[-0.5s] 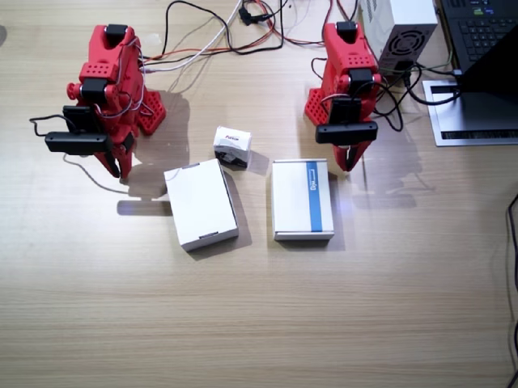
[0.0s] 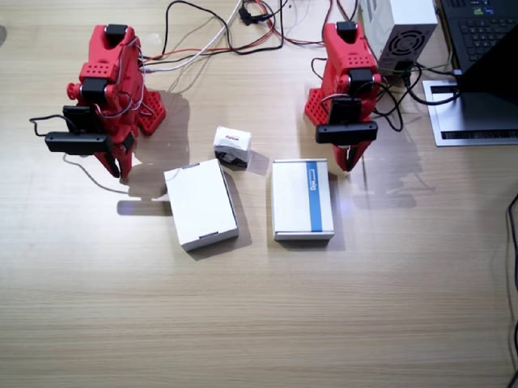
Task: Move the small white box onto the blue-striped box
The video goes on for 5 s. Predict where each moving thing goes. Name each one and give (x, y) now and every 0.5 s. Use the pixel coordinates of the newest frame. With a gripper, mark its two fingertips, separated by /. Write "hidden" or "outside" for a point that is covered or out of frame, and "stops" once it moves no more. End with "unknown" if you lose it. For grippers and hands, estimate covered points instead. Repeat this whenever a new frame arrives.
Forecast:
small white box: (232, 147) (232, 147) (232, 147) (232, 147) (232, 147) (232, 147) (232, 147) (232, 147) (232, 146) (236, 151) (230, 160)
robot's right gripper: (119, 178)/(120, 178) (119, 178)/(120, 178) (119, 178)/(120, 178) (119, 178)/(120, 178) (153, 178)/(178, 170) (181, 130)/(194, 116) (215, 141)/(228, 116) (219, 148)/(230, 126) (227, 147)/(239, 119) (231, 162)/(245, 135) (222, 153)/(229, 143)

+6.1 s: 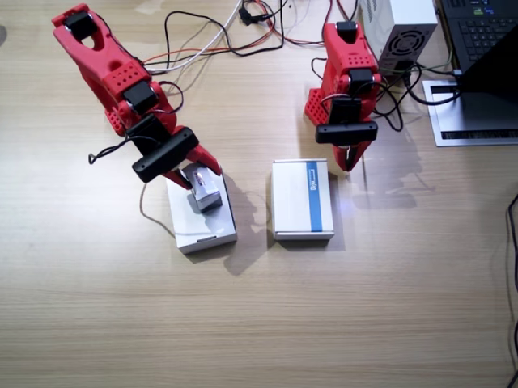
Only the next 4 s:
small white box: (202, 187) (202, 187) (202, 187) (202, 187) (203, 188) (204, 188) (229, 186) (261, 183) hidden
robot's left gripper: (344, 175)/(344, 175) (354, 175)/(366, 172) (341, 168)/(353, 174) (261, 195)/(293, 194) (215, 194)/(251, 194) (207, 204)/(242, 203) (204, 202)/(218, 202) (283, 195)/(296, 190) (306, 187)/(318, 181)
robot's right gripper: (191, 192)/(212, 183) (158, 198)/(191, 192) (110, 179)/(142, 180) (115, 179)/(146, 183) (111, 181)/(141, 187) (115, 182)/(145, 188) (115, 182)/(145, 188) (124, 181)/(152, 186) (127, 179)/(157, 182)

